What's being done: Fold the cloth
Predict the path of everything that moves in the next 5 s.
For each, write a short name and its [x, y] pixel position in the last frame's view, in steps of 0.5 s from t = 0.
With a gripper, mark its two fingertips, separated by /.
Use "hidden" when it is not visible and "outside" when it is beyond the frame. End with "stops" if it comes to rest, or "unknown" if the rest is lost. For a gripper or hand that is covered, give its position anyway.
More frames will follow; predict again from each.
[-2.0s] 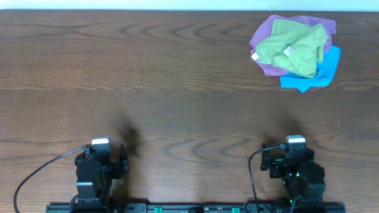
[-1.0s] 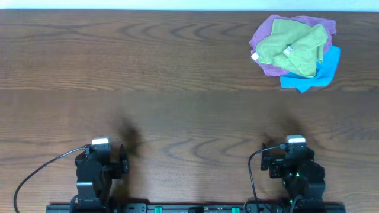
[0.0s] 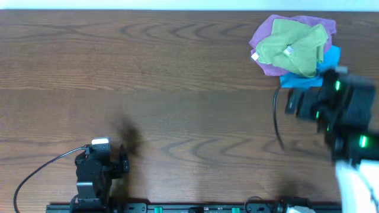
green cloth: [303, 53] [303, 53] [303, 53] [303, 53] [303, 53] [303, 52] [291, 57] [246, 79] [173, 117] [152, 123] [168, 88]
robot's right gripper: [290, 86]/[326, 92] [297, 36]/[330, 40] [293, 31]/[323, 36] [290, 37]/[312, 43] [289, 40]/[307, 45] [296, 45]/[296, 45] [286, 41]/[286, 41] [216, 63]/[216, 63] [156, 102]/[156, 102] [141, 108]/[141, 108] [186, 45]/[198, 40]

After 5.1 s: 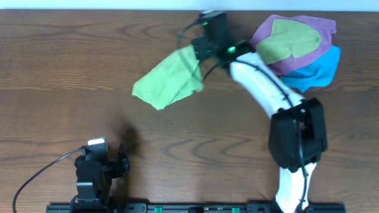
green cloth: [172, 79] [174, 78] [175, 77] [175, 76] [175, 76] [175, 76] [174, 77] [173, 77] [172, 73] [170, 65] [174, 61]
robot's left gripper: [94, 148]/[122, 144] [99, 148]/[126, 144] [110, 127]/[135, 122] [123, 125]/[146, 120] [96, 128]/[121, 118] [88, 130]/[114, 118] stops
robot's right gripper: [198, 43]/[222, 35] [199, 59]/[226, 53] [187, 67]/[209, 64] [158, 84]/[177, 80] [157, 95]/[177, 92] [159, 97]/[180, 93] [158, 97]/[175, 94] [162, 93]/[162, 93] [150, 68]/[150, 68] [160, 37]/[160, 37] [180, 28]/[180, 28]

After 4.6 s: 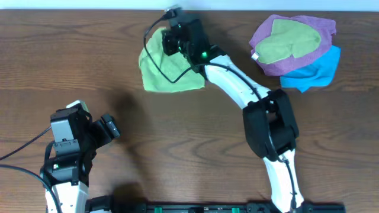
green cloth: [170, 64] [174, 61] [178, 58] [178, 58] [178, 58] [178, 58] [179, 58] [181, 60] [183, 61] stops
robot's left gripper: [89, 130]/[114, 118] [90, 130]/[115, 118] [90, 129]/[115, 118] [96, 130]/[118, 116] [98, 112]/[119, 97] [99, 98]/[117, 82] [102, 97]/[119, 80] [115, 95]/[128, 77] [142, 89]/[154, 72] [145, 78]/[155, 62] [147, 68]/[157, 52]
robot's right gripper: [163, 31]/[163, 31] [187, 26]/[189, 26] [188, 33]/[214, 26] [178, 56]/[205, 56] [180, 63]/[204, 67] [180, 68]/[202, 73] [180, 68]/[199, 74] [192, 77]/[192, 77] [206, 81]/[206, 81] [208, 83]/[208, 83] [209, 85]/[209, 85]

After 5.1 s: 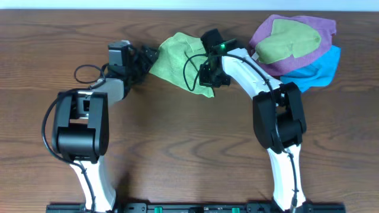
green cloth: [185, 63] [188, 62] [188, 62] [190, 67] [194, 75] [197, 83] [199, 88] [201, 96] stops
robot's left gripper: [149, 68]/[160, 52] [158, 71]/[168, 60] [164, 71]/[164, 71] [164, 77]/[164, 77] [152, 89]/[153, 89] [150, 105]/[151, 105] [157, 110]/[157, 110] [156, 111]/[157, 111] [154, 112]/[160, 110] [147, 111]/[168, 103] [148, 111]/[169, 102]
robot's right gripper: [209, 85]/[209, 85] [208, 80]/[208, 80] [207, 80]/[207, 80] [209, 84]/[209, 84] [218, 86]/[218, 86] [229, 95]/[229, 95] [230, 96]/[237, 96] [216, 85]/[233, 84] [193, 75]/[208, 74] [188, 75]/[201, 75] [189, 76]/[200, 76]

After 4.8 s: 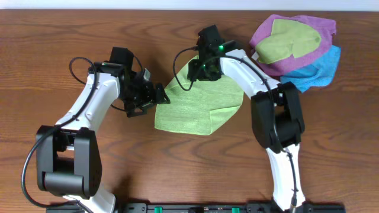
green cloth: [202, 98] [202, 98] [201, 95] [198, 90] stops
robot's left gripper: [148, 111]/[169, 102] [148, 111]/[169, 102] [148, 110]/[169, 101] [149, 110]/[169, 101] [148, 109]/[168, 101] [139, 110]/[158, 101] [139, 111]/[159, 101] [139, 111]/[159, 101] [140, 110]/[159, 101] [138, 112]/[156, 102] [139, 117]/[154, 109]
robot's right gripper: [188, 77]/[201, 77] [193, 75]/[194, 75] [190, 69]/[190, 69] [163, 52]/[171, 51] [159, 59]/[181, 55] [200, 72]/[224, 71] [194, 91]/[218, 88] [194, 109]/[217, 106] [201, 119]/[226, 116] [217, 113]/[244, 108] [237, 131]/[264, 131]

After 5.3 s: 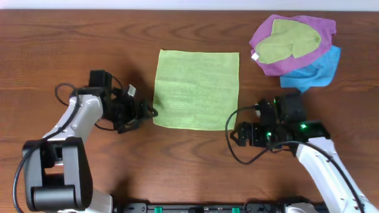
green cloth: [197, 91] [197, 91] [197, 91] [197, 91] [197, 91] [197, 93] [192, 96] [191, 103] [193, 95] [192, 88] [191, 85]
robot's left gripper: [140, 123]/[157, 114] [143, 122]/[159, 109] [157, 118]/[173, 107] [167, 113]/[168, 113] [167, 115]/[167, 114] [168, 119]/[168, 118] [164, 123]/[164, 123] [163, 129]/[164, 129] [162, 113]/[162, 112] [159, 92]/[160, 92] [159, 83]/[160, 83]
robot's right gripper: [231, 135]/[255, 137] [228, 128]/[250, 132] [228, 126]/[249, 132] [227, 127]/[248, 133] [225, 127]/[245, 134] [217, 117]/[232, 123] [224, 125]/[224, 125] [226, 129]/[226, 129] [229, 108]/[229, 108] [227, 96]/[227, 96] [225, 86]/[225, 86]

